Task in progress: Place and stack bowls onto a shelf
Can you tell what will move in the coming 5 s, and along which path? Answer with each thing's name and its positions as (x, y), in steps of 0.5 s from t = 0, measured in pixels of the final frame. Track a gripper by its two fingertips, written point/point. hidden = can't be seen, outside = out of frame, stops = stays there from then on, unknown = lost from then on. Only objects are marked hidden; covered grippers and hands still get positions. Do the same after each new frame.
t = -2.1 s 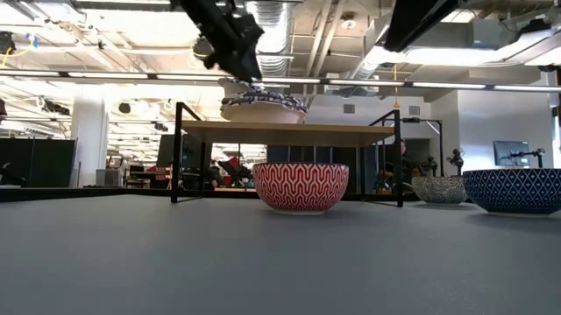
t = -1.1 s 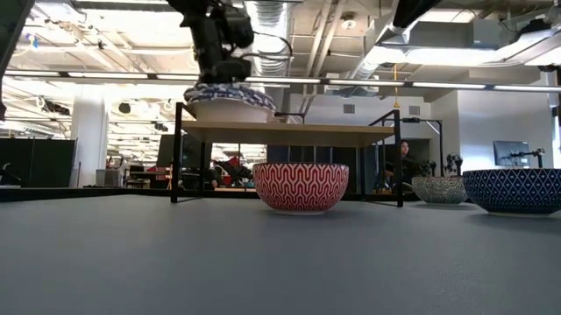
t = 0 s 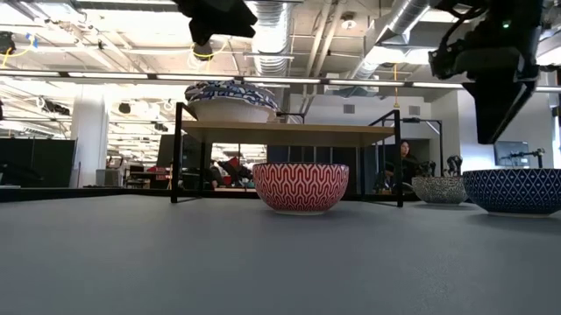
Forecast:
navy diamond-patterned bowl: (516, 192) (516, 192) (516, 192) (516, 192) (493, 161) (418, 92) (353, 80) (337, 105) (337, 112) stops
robot's left gripper: (256, 32)/(257, 22) (266, 51)/(270, 43) (278, 46)/(284, 38) (265, 88)/(270, 85) (270, 89)/(273, 86) (271, 89)/(273, 85) (270, 92)/(271, 90) (262, 111)/(264, 111) (264, 117)/(266, 117) (239, 142)/(242, 143) (234, 147)/(238, 146)
robot's right gripper: (483, 145)/(490, 144) (506, 153)/(507, 154) (525, 161)/(524, 161) (534, 190)/(535, 186) (515, 177)/(514, 176) (451, 74)/(449, 75) (351, 77)/(350, 77) (345, 108)/(344, 108) (343, 101)/(342, 101) (341, 44)/(343, 50) (364, 90)/(371, 98)

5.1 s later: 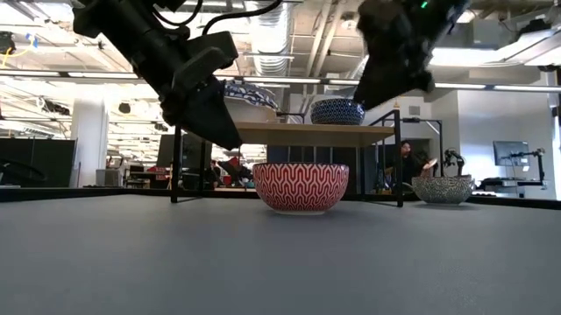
red patterned bowl: (301, 187) (301, 187) (310, 181) (306, 155) (299, 125) (296, 100) (310, 95) (324, 91) (335, 88) (334, 91) (333, 94)
robot's left gripper: (235, 146)/(240, 144) (235, 157)/(240, 155) (248, 149)/(254, 145) (283, 101)/(290, 95) (273, 97)/(278, 98) (274, 94)/(274, 94) (295, 30)/(295, 30) (313, 57)/(313, 57) (320, 92)/(320, 92) (317, 92)/(322, 89) (295, 62)/(302, 59)
robot's right gripper: (354, 102)/(363, 110) (331, 165)/(342, 171) (333, 188)/(336, 189) (325, 150)/(327, 150) (317, 96)/(318, 95) (310, 58)/(312, 58) (383, 62)/(386, 61) (408, 77)/(411, 75) (428, 100)/(431, 99) (425, 97)/(428, 97) (431, 94)/(435, 93)

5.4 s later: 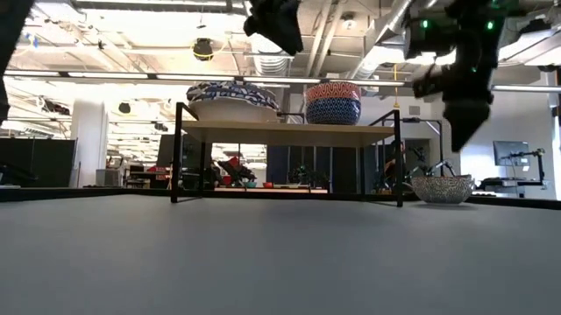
black and white speckled bowl: (443, 190) (443, 190) (443, 190) (445, 190) (458, 187) (458, 160) (441, 130) (380, 52) (362, 63) (344, 73) (329, 82)
robot's left gripper: (297, 54)/(302, 51) (260, 54)/(263, 50) (228, 75)/(230, 72) (225, 67)/(227, 64) (221, 71)/(223, 69) (220, 73)/(222, 70) (226, 65)/(229, 60) (236, 62)/(239, 57) (233, 75)/(235, 71) (231, 78)/(233, 76) (231, 79)/(233, 76)
robot's right gripper: (455, 151)/(457, 143) (443, 169)/(442, 163) (436, 170)/(439, 166) (436, 187)/(441, 185) (444, 195)/(445, 195) (444, 163)/(445, 163) (433, 129)/(433, 130) (377, 55)/(377, 56) (329, 66)/(329, 66) (328, 75)/(328, 76) (332, 78)/(334, 78)

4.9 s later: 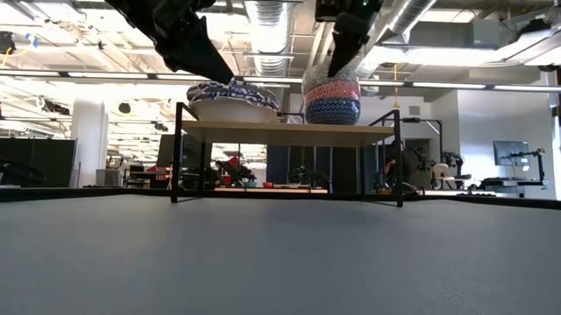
orange patterned bowl: hidden hidden hidden hidden hidden hidden (480, 26) (439, 41) (388, 59) (337, 77) (328, 82)
robot's left gripper: (231, 79)/(233, 76) (230, 81)/(232, 78) (223, 87)/(225, 85) (222, 84)/(224, 79) (221, 82)/(222, 77) (221, 82)/(222, 77) (221, 82)/(222, 77) (220, 84)/(221, 79) stops
robot's right gripper: (329, 77)/(331, 78) (334, 72)/(335, 71) (391, 54)/(392, 59) outside outside outside (507, 91)/(506, 92) (337, 28)/(337, 29) (351, 57)/(351, 58) (344, 76)/(346, 76) (347, 65)/(356, 71)

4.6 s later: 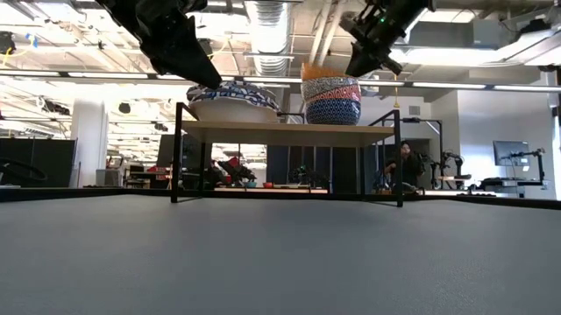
robot's left gripper: (220, 84)/(222, 81) (219, 82)/(222, 80) (182, 39)/(180, 32) (154, 43)/(150, 35) (149, 66)/(146, 59) (147, 93)/(144, 88) (146, 99)/(144, 97) (140, 77)/(135, 72) (134, 71)/(126, 65) stops
robot's right gripper: (344, 78)/(345, 80) (352, 56)/(362, 64) (380, 6)/(379, 19) (420, 30)/(419, 32) (446, 39)/(445, 39) (455, 69)/(455, 69) (453, 74)/(451, 77) stops

